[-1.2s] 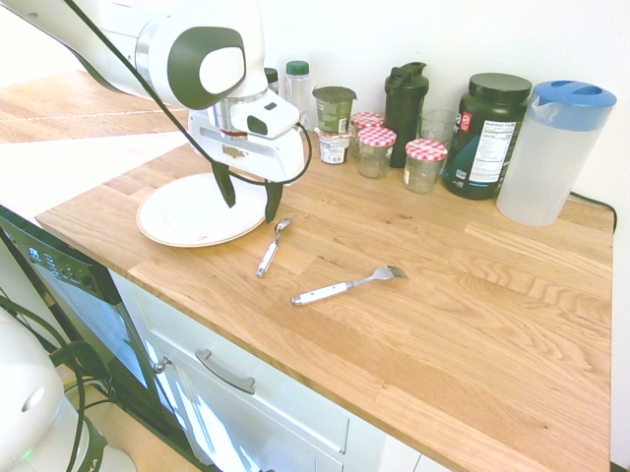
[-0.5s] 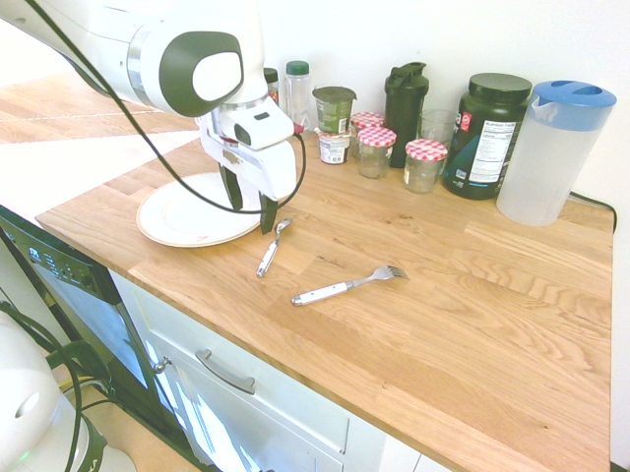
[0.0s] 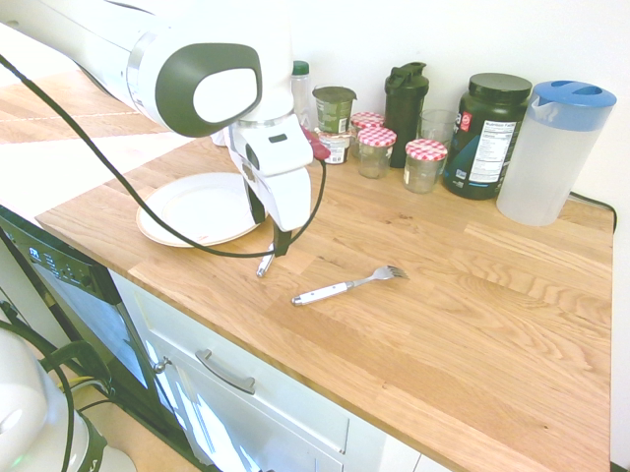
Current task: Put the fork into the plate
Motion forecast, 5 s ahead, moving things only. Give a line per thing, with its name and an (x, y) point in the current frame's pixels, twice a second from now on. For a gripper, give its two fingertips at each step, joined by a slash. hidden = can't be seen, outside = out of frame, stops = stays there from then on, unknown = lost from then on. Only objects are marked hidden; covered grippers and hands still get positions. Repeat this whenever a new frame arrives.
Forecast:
white-handled fork: (349, 284) (349, 284) (349, 284) (349, 284) (350, 285) (354, 288) (359, 291) (355, 275) (341, 237) (264, 188) (235, 167)
gripper: (281, 252)/(261, 221) (294, 283)/(280, 245) (296, 304)/(292, 262) (313, 309)/(313, 266) (314, 305)/(316, 270) (315, 302)/(317, 282) (320, 296)/(320, 292) (325, 292)/(325, 288) (305, 248)/(304, 244) (236, 201)/(235, 198) (216, 175)/(214, 173)

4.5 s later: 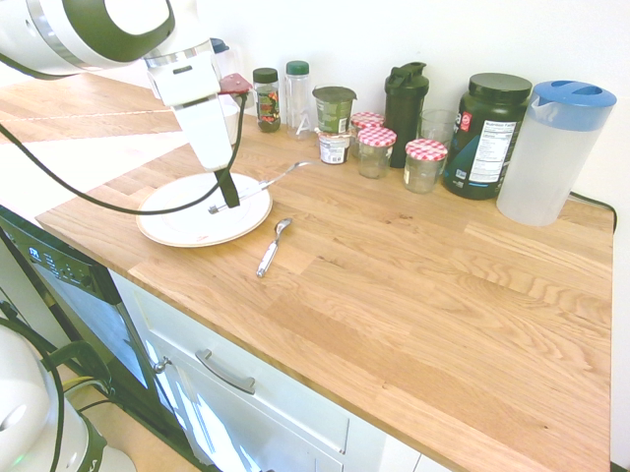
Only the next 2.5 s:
white-handled fork: (259, 186) (233, 166) (221, 174) (210, 185) (206, 192) (205, 196)
gripper: (234, 198)/(233, 196) (215, 174)/(213, 173) (185, 184)/(183, 183) (189, 196)/(186, 196) (191, 207)/(188, 207) (190, 208)/(187, 208)

